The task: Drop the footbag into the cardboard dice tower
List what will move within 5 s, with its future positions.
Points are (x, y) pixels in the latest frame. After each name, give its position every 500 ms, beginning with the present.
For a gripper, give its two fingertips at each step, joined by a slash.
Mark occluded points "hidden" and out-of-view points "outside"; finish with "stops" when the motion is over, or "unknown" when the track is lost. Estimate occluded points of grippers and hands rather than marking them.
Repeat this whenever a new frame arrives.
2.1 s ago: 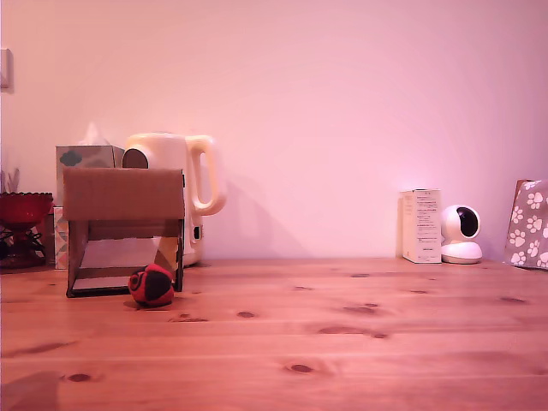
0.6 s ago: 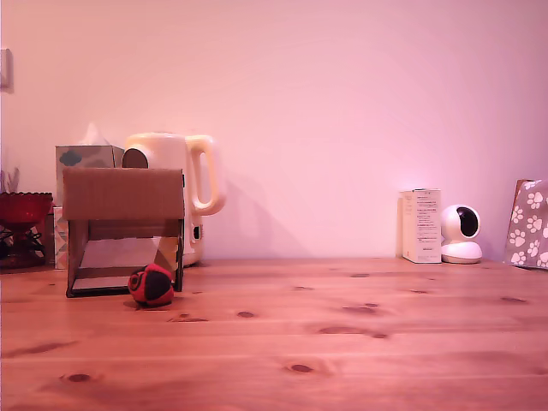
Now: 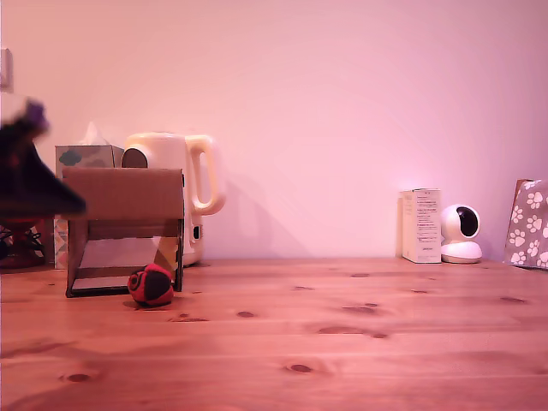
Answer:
red and black footbag: (152, 286) (152, 286) (152, 286) (152, 286) (152, 274) (149, 213) (140, 130) (137, 133) (134, 183) (131, 254) (129, 289)
gripper: (83, 204)/(83, 204) (109, 232)/(140, 220) (130, 259)/(177, 250) (134, 289)/(182, 284) (152, 288)/(161, 287) (150, 206)/(157, 204) (137, 113)/(144, 112) (135, 110)/(141, 109) (143, 134)/(149, 134) (127, 137)/(165, 135) (139, 110)/(149, 108)

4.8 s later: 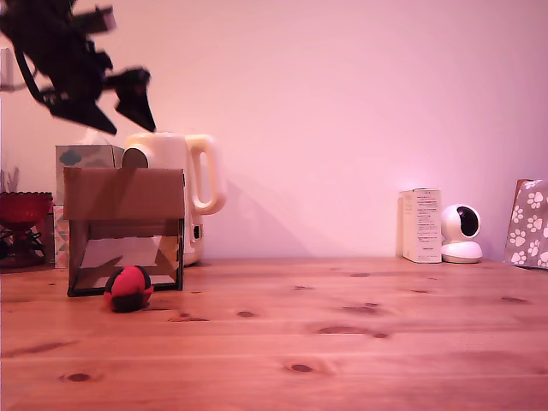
gripper: (122, 133)/(158, 130) (145, 114)/(146, 113) (120, 116)/(120, 116) (81, 181)/(81, 181) (73, 219)/(74, 219) (76, 235)/(77, 234) (79, 227)/(79, 227) (70, 251)/(107, 242) (93, 268)/(143, 258) (111, 283)/(159, 276) (127, 290)/(139, 288)

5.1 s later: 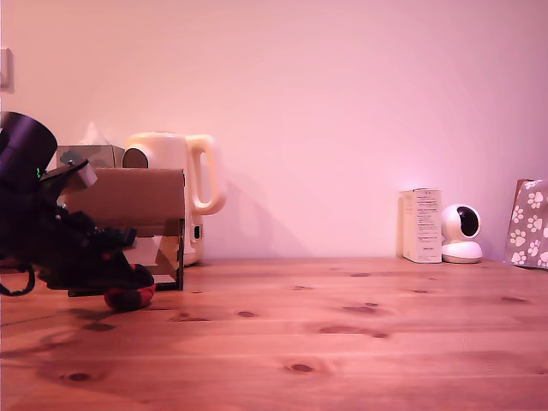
red and black footbag: (129, 288) (128, 192) (124, 122) (134, 128) (145, 134) (143, 245) (139, 281) stops
gripper: (131, 290)/(140, 288) (131, 190)/(138, 188) (125, 119)/(132, 117) (141, 82)/(148, 81) (145, 134)/(151, 133) (127, 137)/(157, 134) (137, 136)/(145, 135) (144, 148)/(145, 148) (128, 186)/(128, 186) (92, 232)/(93, 231) (107, 203)/(108, 202)

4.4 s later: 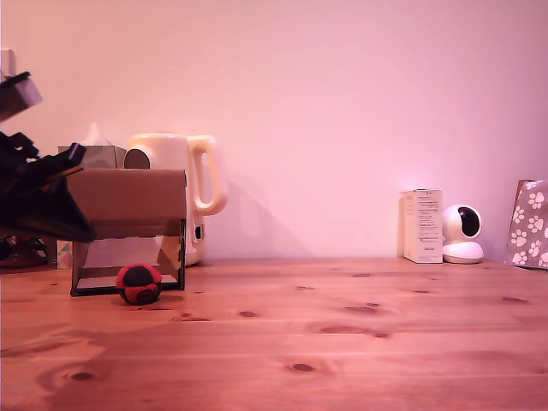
red and black footbag: (138, 284) (138, 284) (138, 284) (138, 284) (138, 284) (139, 284) (136, 249) (124, 162) (111, 75) (110, 122) (113, 118)
gripper: (92, 236)/(93, 236) (105, 212)/(105, 212) (111, 249)/(112, 249) (108, 256)/(151, 247) (123, 272)/(167, 264) (136, 285)/(148, 283) (143, 249)/(149, 247) (135, 125)/(141, 123) (106, 69)/(111, 69) (110, 121)/(116, 121) (110, 118)/(123, 116)

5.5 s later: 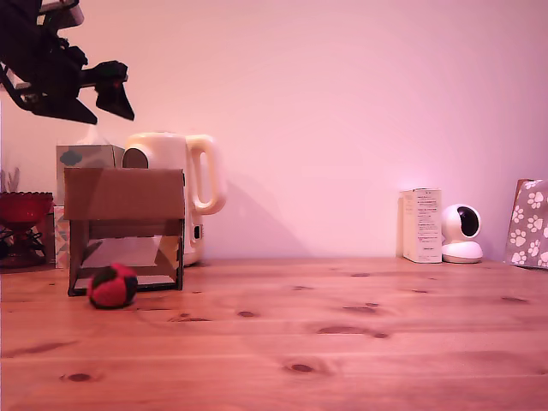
red and black footbag: (112, 286) (113, 287) (114, 287) (114, 287) (114, 287) (114, 287) (114, 287) (114, 287) (114, 287) (111, 283) (106, 210)
gripper: (99, 122)/(135, 118) (132, 139)/(134, 138) (152, 145)/(152, 145) (120, 191)/(121, 191) (98, 223)/(98, 223) (114, 238)/(114, 238) (101, 243)/(136, 237) (95, 282)/(148, 276) (91, 300)/(145, 297) (114, 291)/(124, 291) (110, 220)/(118, 218)

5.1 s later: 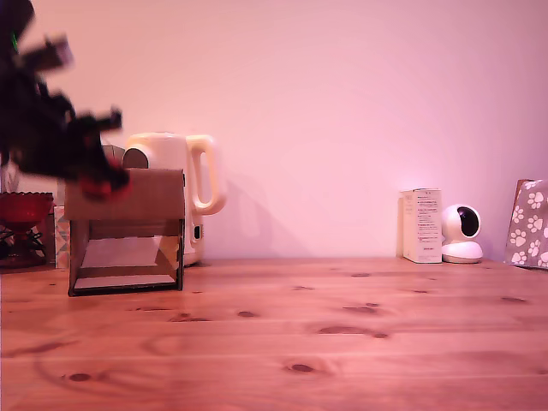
red and black footbag: (104, 179) (115, 109) (137, 94) (149, 135) (138, 215) (129, 279) (126, 284) stops
gripper: (110, 185)/(118, 184) (117, 104)/(125, 102) (142, 88)/(149, 87) (148, 136)/(154, 136) (140, 139)/(160, 136) (131, 160)/(159, 155) (145, 112)/(146, 112) (131, 147)/(131, 147) (105, 173)/(105, 172) (106, 181)/(107, 181) (122, 233)/(125, 232)

